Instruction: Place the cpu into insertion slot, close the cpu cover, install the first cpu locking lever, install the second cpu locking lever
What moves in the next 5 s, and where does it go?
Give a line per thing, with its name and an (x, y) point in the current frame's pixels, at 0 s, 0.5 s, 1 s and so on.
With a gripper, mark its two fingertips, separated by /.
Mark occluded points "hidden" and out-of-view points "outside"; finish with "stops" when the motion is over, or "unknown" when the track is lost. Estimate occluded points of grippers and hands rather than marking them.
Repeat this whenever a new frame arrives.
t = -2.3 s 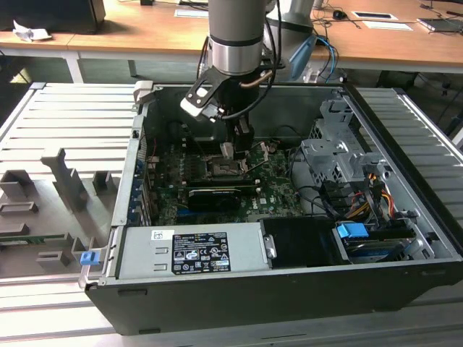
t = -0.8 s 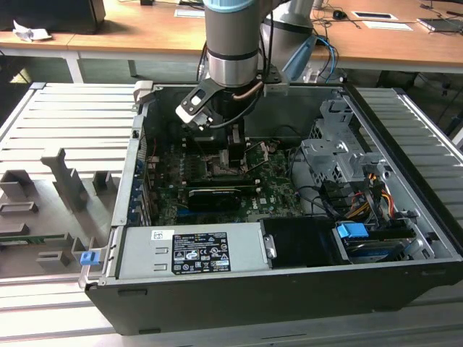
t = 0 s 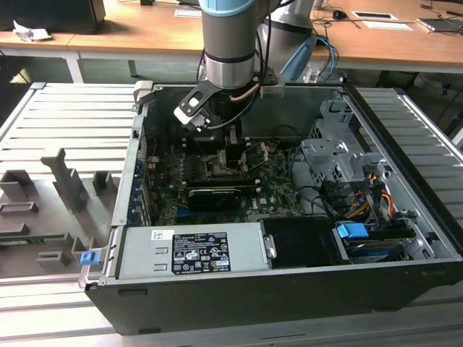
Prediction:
gripper: (232, 171)/(230, 155) (229, 171)/(227, 156) (227, 172)/(226, 156) (227, 174)/(225, 158) (226, 174)/(225, 159) (226, 175)/(224, 160) stops

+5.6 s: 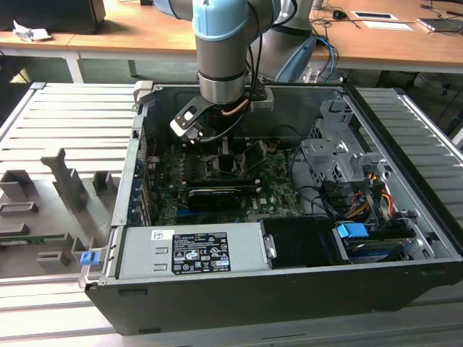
gripper: (225, 178)/(224, 163) (226, 179)/(224, 162) (226, 177)/(224, 160) (226, 176)/(224, 158) (226, 173)/(225, 161) (225, 169)/(225, 164) (225, 166)/(225, 166) (225, 166)/(225, 166) (225, 165)/(225, 165) (227, 164)/(227, 164) (227, 160)/(227, 160)

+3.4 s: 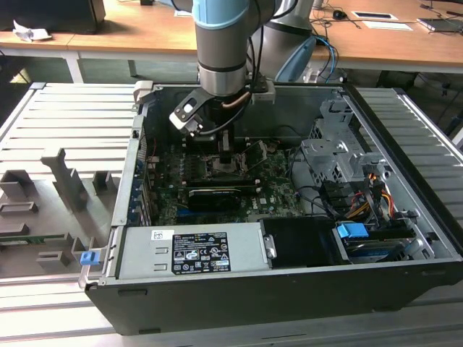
gripper: (225, 166)/(225, 166) (225, 165)/(225, 165) (227, 164)/(227, 164) (227, 160)/(227, 160) (227, 158)/(227, 158) (228, 158)/(228, 157) (228, 156)/(228, 156) (230, 156)/(230, 156) (231, 155)/(231, 155) (231, 155)/(231, 155) (235, 154)/(235, 154)

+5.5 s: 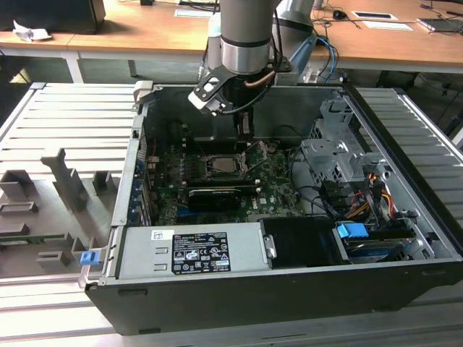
gripper: (241, 154)/(241, 153) (241, 149)/(241, 149) (245, 149)/(245, 148) (250, 149)/(250, 148) (253, 148)/(253, 148) (256, 148)/(256, 148) (258, 148)/(258, 147) (265, 147)/(265, 147) (270, 148)/(270, 147) (274, 149)/(274, 149) (275, 152)/(275, 152)

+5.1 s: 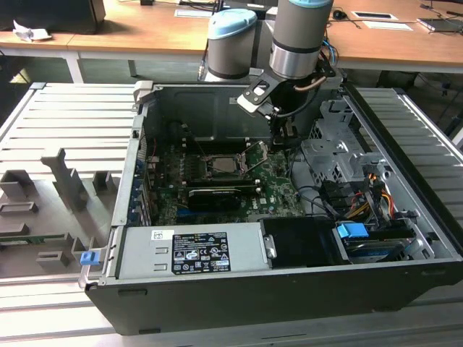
gripper: (275, 153)/(275, 153) (274, 154)/(274, 154) (272, 154)/(272, 154) (270, 155)/(269, 154) (268, 155)/(268, 154) (266, 155)/(266, 154) (264, 155)/(264, 154) (263, 155)/(262, 155) stops

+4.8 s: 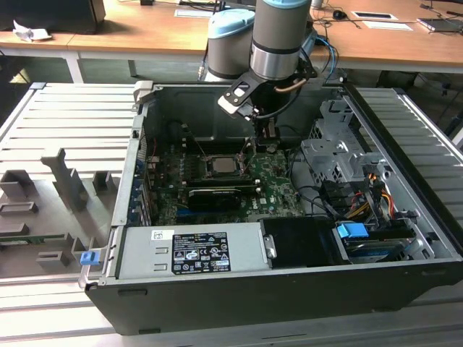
metal CPU socket cover: (247, 154) (247, 154) (247, 154) (247, 154) (246, 154) (246, 154) (245, 153) (243, 153) (240, 153) (232, 160) (225, 165)
gripper: (260, 155)/(260, 155) (259, 155)/(259, 155) (259, 155)/(259, 155) (258, 155)/(258, 155) (258, 155)/(258, 155) (256, 155)/(256, 155) (255, 155)/(255, 155) (253, 155)/(253, 155) (249, 155)/(249, 155) (246, 156)/(246, 156) (244, 160)/(244, 159)

